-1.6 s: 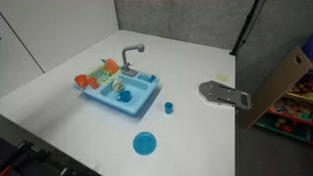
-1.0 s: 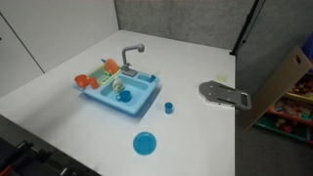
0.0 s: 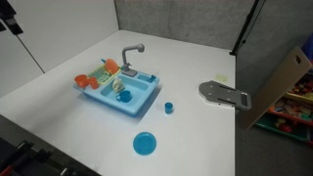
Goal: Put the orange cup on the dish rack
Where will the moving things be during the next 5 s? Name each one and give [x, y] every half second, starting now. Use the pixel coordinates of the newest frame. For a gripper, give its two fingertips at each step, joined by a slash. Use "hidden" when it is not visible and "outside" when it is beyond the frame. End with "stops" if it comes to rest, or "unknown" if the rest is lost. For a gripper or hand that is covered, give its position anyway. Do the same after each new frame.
gripper: [18, 35]/[4, 32] [40, 42]/[25, 37] [62, 54]/[48, 49] [77, 63]/[66, 57] [88, 71]/[78, 65] [91, 80]/[83, 74] [91, 81]/[83, 75] [94, 78]/[85, 71] [96, 84]/[87, 77] [97, 86]/[89, 79] [98, 87]/[91, 82]

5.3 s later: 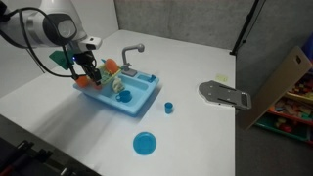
small orange cup: [96, 84] [97, 74] [98, 73] [99, 75] [99, 76] [100, 77] [100, 79] stops
gripper: [99, 85]/[95, 82] [100, 76]/[97, 73] [99, 66]/[95, 64] [99, 71]/[96, 69] [102, 76]/[98, 73] [102, 77]/[99, 75] [103, 78]/[99, 75] [104, 77]/[97, 71] [106, 73]/[99, 68] [102, 65]/[95, 60] [99, 62]/[90, 57]

